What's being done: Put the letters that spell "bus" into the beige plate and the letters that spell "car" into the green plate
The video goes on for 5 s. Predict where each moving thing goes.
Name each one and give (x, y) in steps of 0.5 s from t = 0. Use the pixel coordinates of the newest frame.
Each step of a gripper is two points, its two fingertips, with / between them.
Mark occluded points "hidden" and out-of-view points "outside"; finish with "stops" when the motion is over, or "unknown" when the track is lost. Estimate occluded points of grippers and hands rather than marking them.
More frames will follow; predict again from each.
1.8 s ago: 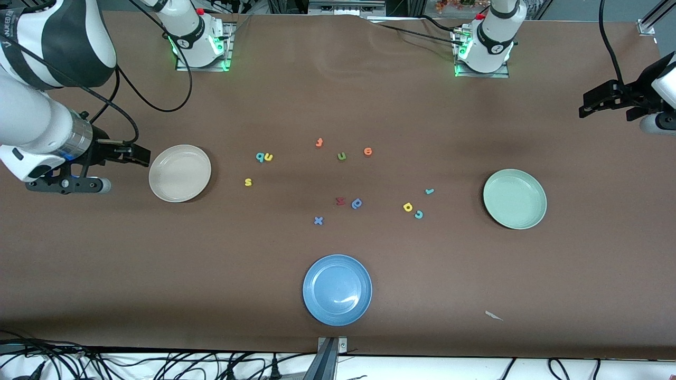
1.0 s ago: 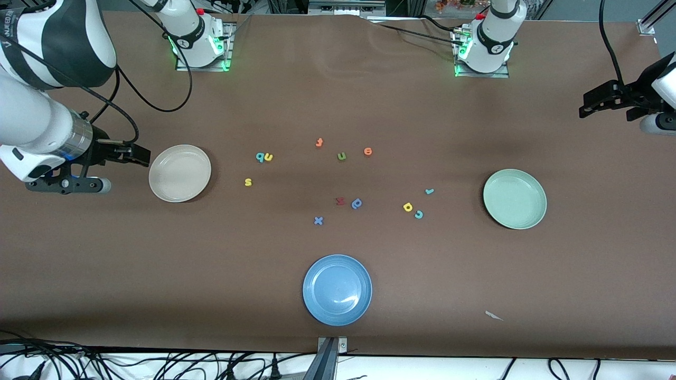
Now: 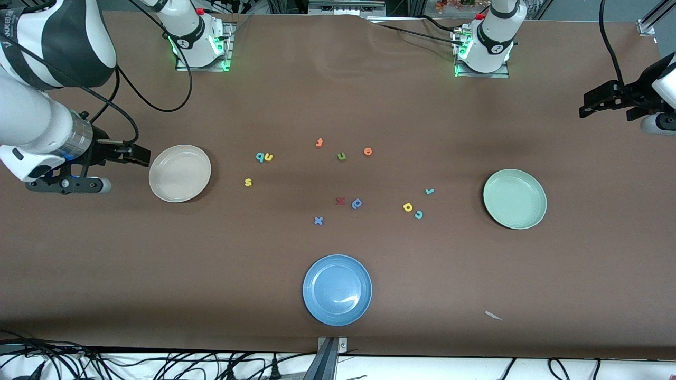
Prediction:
robot's left gripper: (582, 113)/(625, 116) (582, 113)/(625, 116) (582, 113)/(626, 116) (582, 113)/(626, 116) (582, 113)/(626, 116) (581, 113)/(625, 116) (562, 123)/(603, 127) (545, 143)/(582, 147) (501, 166)/(534, 170) (458, 177)/(487, 180) (432, 186)/(459, 190)
robot's right gripper: (107, 162)/(146, 163) (121, 161)/(161, 160) (172, 160)/(210, 161) (204, 178)/(236, 178) (226, 181)/(254, 180) (232, 175)/(257, 175) (238, 179)/(257, 177) (241, 180)/(256, 179) (246, 180)/(252, 179) (244, 182)/(251, 182) (202, 169)/(209, 169)

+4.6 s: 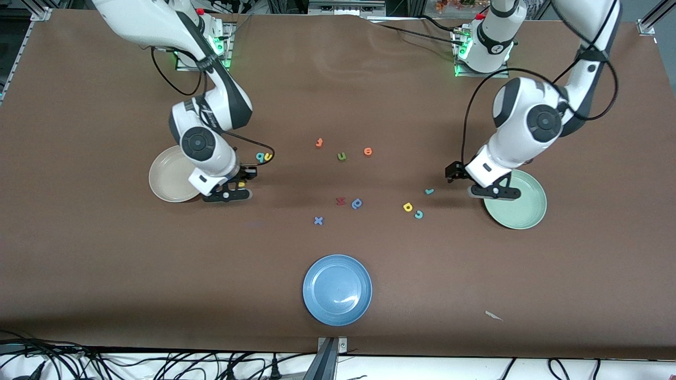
yellow letter s: (241, 183) hidden hidden hidden hidden (173, 172) stops
teal letter r: (429, 191) (429, 191) hidden hidden hidden hidden hidden hidden hidden (501, 196) hidden
robot's left gripper: (450, 180)/(479, 182) (426, 187)/(453, 190) (419, 186)/(443, 190) (422, 188)/(438, 190) (424, 189)/(433, 190) (425, 190)/(434, 191) (460, 200)/(469, 201) (504, 194)/(513, 196) (505, 193)/(516, 195) (500, 191)/(517, 195) (469, 194)/(489, 198)
robot's right gripper: (238, 180)/(245, 179) (187, 169)/(194, 168) (161, 170)/(167, 169) (158, 171)/(174, 168) (175, 164)/(205, 164) (224, 149)/(251, 157) (245, 148)/(270, 156) (246, 151)/(270, 160) (245, 150)/(264, 165) (251, 148)/(267, 165) (255, 149)/(268, 163)

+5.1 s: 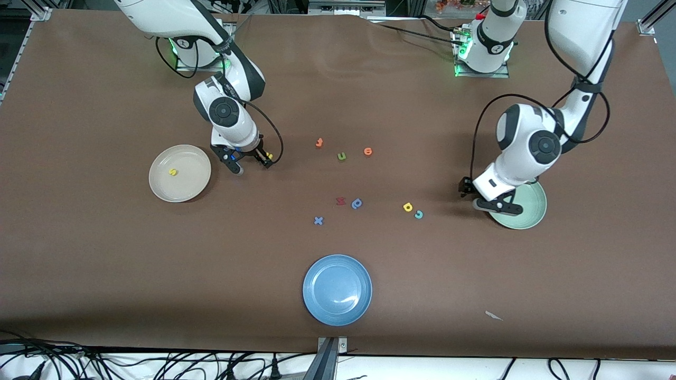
robot's left gripper: (464, 194)/(484, 198) (423, 198)/(443, 203) (410, 206)/(429, 210) (407, 210)/(426, 214) (418, 216)/(437, 220) (417, 218)/(437, 221) (416, 214)/(435, 218) (411, 211)/(430, 215) (413, 211)/(430, 215) (415, 212)/(429, 215) (417, 213)/(424, 214)
robot's right gripper: (255, 150)/(267, 163) (259, 154)/(265, 161) (261, 156)/(263, 159) (259, 154)/(265, 160) (257, 154)/(265, 161) (251, 157)/(259, 164) (252, 159)/(258, 163) (236, 156)/(243, 161) (183, 164)/(192, 167) (176, 165)/(188, 168) (180, 159)/(207, 170)

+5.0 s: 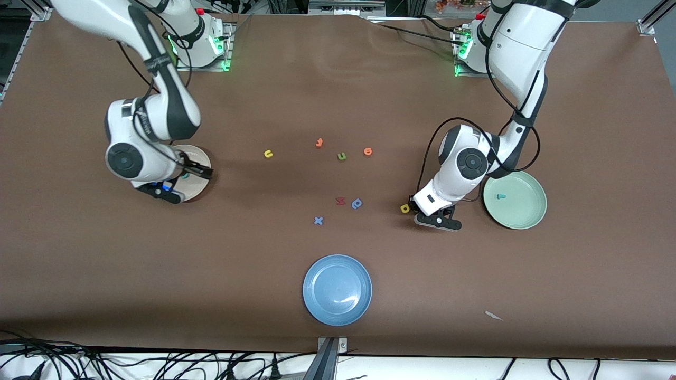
teal letter c: hidden hidden (471, 203) (510, 184) (518, 183) (510, 192) stops
robot's left gripper: (417, 213)/(424, 214) (426, 214)/(433, 216) (465, 202)/(472, 203) (509, 180)/(516, 182) (518, 180)/(525, 182) (511, 180)/(532, 184) (494, 184)/(517, 190) (467, 187)/(491, 194) (420, 188)/(443, 192) (397, 198)/(418, 200) (396, 201)/(415, 204)
robot's right gripper: (181, 159)/(208, 169) (231, 144)/(256, 158) (253, 144)/(274, 159) (256, 145)/(275, 159) (259, 145)/(276, 158) (263, 145)/(280, 158) (262, 147)/(278, 159) (265, 150)/(275, 158) (268, 153)/(273, 157) (244, 154)/(251, 159) (194, 167)/(202, 170)

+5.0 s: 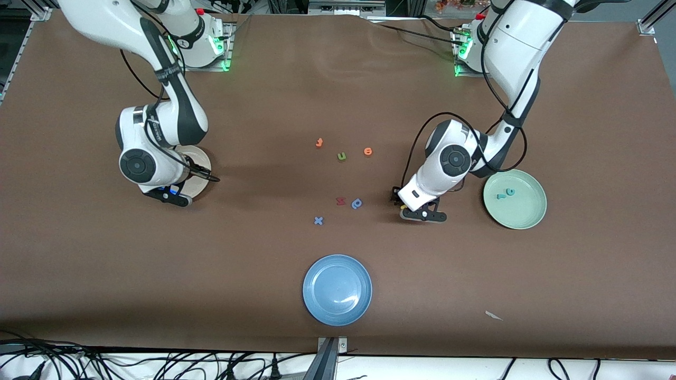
yellow letter a: (405, 208) (405, 208) hidden hidden hidden (406, 234) (404, 244) (404, 244) hidden hidden hidden
robot's left gripper: (396, 201)/(415, 204) (396, 203)/(413, 205) (398, 204)/(412, 205) (400, 204)/(411, 205) (401, 205)/(410, 206) (406, 208)/(410, 209) (404, 212)/(417, 213) (402, 237)/(427, 239) (400, 242)/(422, 245) (393, 242)/(415, 246) (394, 242)/(414, 245)
robot's right gripper: (194, 167)/(201, 170) (184, 170)/(203, 175) (144, 162)/(179, 167) (111, 162)/(148, 164) (108, 171)/(147, 170) (101, 176)/(142, 173) stops

